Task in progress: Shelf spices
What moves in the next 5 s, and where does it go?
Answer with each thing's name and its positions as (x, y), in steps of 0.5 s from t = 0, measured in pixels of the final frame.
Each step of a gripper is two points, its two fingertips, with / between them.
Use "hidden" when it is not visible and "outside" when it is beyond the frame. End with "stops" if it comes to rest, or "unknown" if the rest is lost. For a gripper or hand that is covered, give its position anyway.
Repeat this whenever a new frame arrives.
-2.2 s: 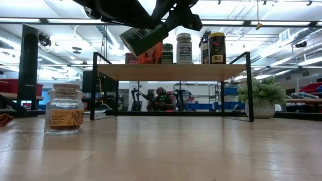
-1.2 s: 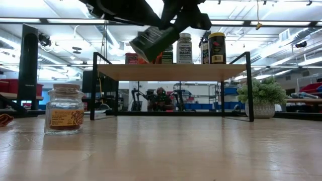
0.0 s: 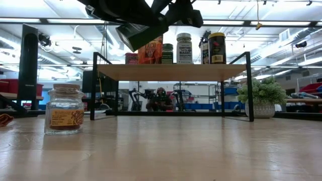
green black pepper tin: (141, 32) (139, 30) (139, 31) (139, 31) (139, 32) (139, 32) (139, 31) (136, 26) (123, 25) (119, 23) (118, 20)
robot's left gripper: (141, 24)/(158, 24) (137, 30)/(152, 39) (138, 32)/(153, 42) (139, 31)/(150, 39) (139, 31)/(151, 39) (139, 31)/(150, 39) (139, 31)/(150, 39) (135, 26)/(147, 33) (119, 23)/(136, 26) (117, 36)/(135, 35) (114, 28)/(132, 22)
robot's right gripper: (151, 19)/(157, 28) (148, 18)/(155, 27) (148, 20)/(154, 29) (148, 22)/(154, 30) (147, 20)/(155, 32) (145, 18)/(155, 32) (144, 18)/(156, 34) (156, 2)/(167, 20) outside/(207, 4) outside/(239, 3) outside/(240, 2)

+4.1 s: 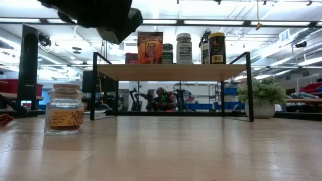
green black pepper tin: (120, 25) (119, 22) (118, 20) (110, 13) (101, 12) (98, 14) (112, 6) (122, 14) (121, 20) (121, 26) (124, 36)
robot's left gripper: (118, 26)/(135, 28) (117, 35)/(135, 33) (114, 27)/(132, 21) (112, 14)/(129, 9) (100, 21)/(114, 16) (98, 20)/(112, 12) (115, 13)/(131, 4) (124, 16)/(139, 7) (125, 18)/(140, 9) (114, 19)/(131, 15) (118, 38)/(136, 34)
robot's right gripper: outside/(215, 1) outside/(241, 4) outside/(239, 1) (205, 5)/(211, 10) outside (139, 11)/(139, 11) (137, 10)/(137, 10) (135, 4)/(135, 4) (134, 2)/(134, 2) outside outside

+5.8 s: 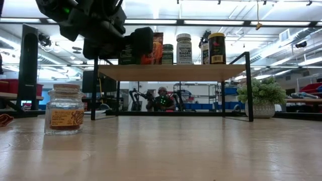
green black pepper tin: (130, 51) (131, 51) (133, 51) (133, 51) (133, 51) (133, 51) (133, 51) (132, 51) (129, 51) (125, 52) (123, 52)
robot's left gripper: (124, 57)/(142, 56) (124, 57)/(144, 56) (125, 45)/(146, 46) (124, 28)/(146, 28) outside (99, 3)/outside (87, 31)/(72, 8) (91, 46)/(77, 24) (92, 45)/(80, 23) (92, 45)/(80, 22) (93, 43)/(80, 20)
robot's right gripper: outside outside outside outside (226, 7)/(226, 7) (188, 5)/(188, 5) (150, 46)/(150, 46) (142, 55)/(142, 55) (135, 50)/(135, 50) (134, 41)/(134, 41) (141, 16)/(141, 16)

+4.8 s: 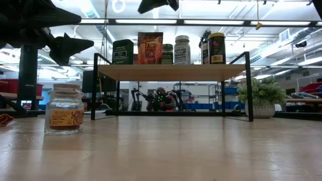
glass spice jar with cork lid: (64, 110) (64, 110) (64, 110) (64, 110) (64, 110) (64, 110) (64, 110) (64, 110) (61, 104) (52, 91) (56, 66)
robot's right gripper: (139, 13)/(139, 13) (127, 17)/(127, 17) (122, 34)/(122, 34) (131, 43)/(131, 43) (132, 18)/(132, 18) (171, 23)/(171, 23) (193, 55)/(193, 55) (134, 90)/(136, 90) (48, 100)/(70, 101) (29, 104)/(57, 107) (46, 66)/(61, 71)

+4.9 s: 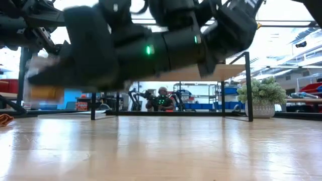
glass spice jar with cork lid: (44, 80) (131, 21) (199, 25) (194, 38) (190, 52) (189, 55) stops
robot's left gripper: (92, 49)/(80, 22) (92, 49)/(80, 22) (93, 48)/(86, 22) (93, 48)/(87, 23) (94, 47)/(87, 21) (94, 47)/(87, 21) (94, 47)/(87, 21) (93, 47)/(87, 21) (93, 47)/(87, 21) (94, 46)/(87, 23) (92, 47)/(77, 30)
robot's right gripper: (38, 82)/(55, 86) (123, 23)/(133, 26) (193, 26)/(203, 27) (185, 46)/(195, 47) (182, 55)/(194, 56) (183, 57)/(195, 57) (181, 52)/(193, 52) (181, 31)/(192, 31) (200, 25)/(201, 25) (204, 55)/(203, 55) (223, 89)/(222, 89)

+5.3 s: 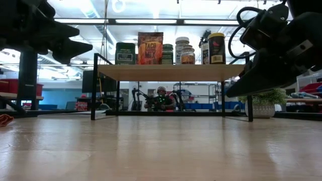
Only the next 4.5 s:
robot's left gripper: (92, 47)/(78, 32) (80, 40)/(58, 25) (88, 50)/(74, 37) (89, 52)/(76, 39) stops
robot's right gripper: (227, 94)/(226, 95) (227, 93)/(227, 93) (223, 84)/(223, 84) (229, 78)/(228, 79) (247, 59)/(246, 60) (247, 78)/(247, 79) (258, 68)/(257, 69) (251, 55)/(251, 55) (261, 50)/(260, 50) (262, 38)/(261, 38)

